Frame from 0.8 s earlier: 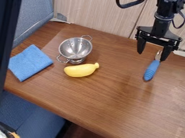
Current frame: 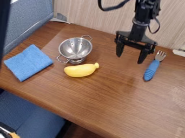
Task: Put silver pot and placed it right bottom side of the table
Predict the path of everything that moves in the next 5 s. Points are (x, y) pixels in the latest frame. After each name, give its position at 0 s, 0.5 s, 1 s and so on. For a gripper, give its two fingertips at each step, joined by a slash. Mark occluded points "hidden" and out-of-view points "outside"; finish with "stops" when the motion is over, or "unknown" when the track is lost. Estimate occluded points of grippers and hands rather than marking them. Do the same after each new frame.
silver colander pot: (75, 50) (75, 50) (75, 50) (75, 50) (75, 50) (74, 48) (78, 48) (84, 46) (93, 41) (102, 59) (108, 85)
black robot gripper: (119, 57)/(139, 64) (104, 45)/(123, 54) (91, 41)/(108, 51) (81, 47)/(98, 56) (82, 53)/(93, 58) (82, 53)/(88, 56) (87, 53)/(92, 56) (93, 52)/(98, 55) (102, 48)/(107, 52) (110, 67)/(116, 73) (115, 96)/(120, 103)

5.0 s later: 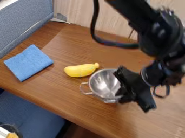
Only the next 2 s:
silver colander pot: (108, 85) (113, 98) (114, 99) stops
black robot gripper: (115, 96)/(120, 103) (117, 110)/(121, 118) (116, 112)/(122, 121) (115, 110)/(126, 126) (121, 105)/(137, 126)

